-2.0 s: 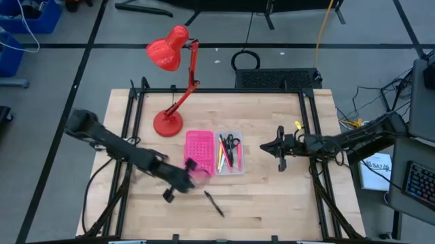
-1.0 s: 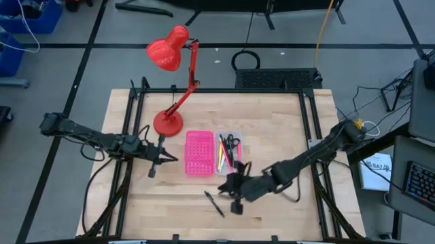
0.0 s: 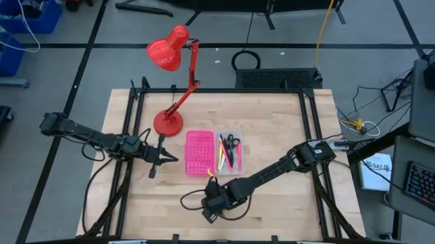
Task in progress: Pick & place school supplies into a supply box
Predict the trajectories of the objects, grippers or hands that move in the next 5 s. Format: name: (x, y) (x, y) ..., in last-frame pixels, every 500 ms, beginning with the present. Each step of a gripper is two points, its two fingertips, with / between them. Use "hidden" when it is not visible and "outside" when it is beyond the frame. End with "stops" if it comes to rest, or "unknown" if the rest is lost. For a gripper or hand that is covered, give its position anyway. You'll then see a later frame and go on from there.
black pen: (214, 204) (214, 204) hidden hidden hidden (228, 201) (231, 200) (235, 198) hidden (223, 151) (222, 151)
robot's right gripper: (214, 209)/(217, 206) (214, 212)/(218, 208) (228, 201)/(232, 197) (233, 203)/(237, 199) (245, 204)/(247, 201) (258, 202)/(260, 199) (259, 202)/(261, 201) (253, 200)/(253, 199) (237, 175)/(238, 175) (225, 150)/(226, 150) (221, 152)/(222, 151)

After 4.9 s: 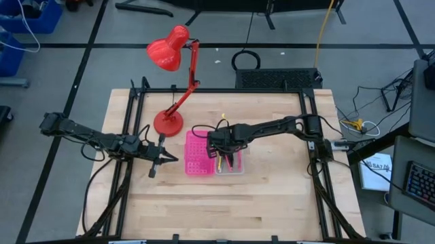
robot's left gripper: (178, 159)/(178, 160) (178, 159)/(178, 160) (179, 159)/(178, 160) (176, 160)/(176, 161) (170, 140)/(170, 140) (164, 142)/(164, 142) (164, 142)/(164, 142) (166, 140)/(166, 140) (172, 138)/(172, 138) (171, 134)/(171, 135) (171, 133)/(171, 135)
robot's right gripper: (221, 152)/(222, 152) (218, 153)/(219, 153) (224, 154)/(227, 154) (220, 144)/(222, 141) (245, 142)/(245, 142) (265, 138)/(265, 138) (267, 139)/(267, 139) stops

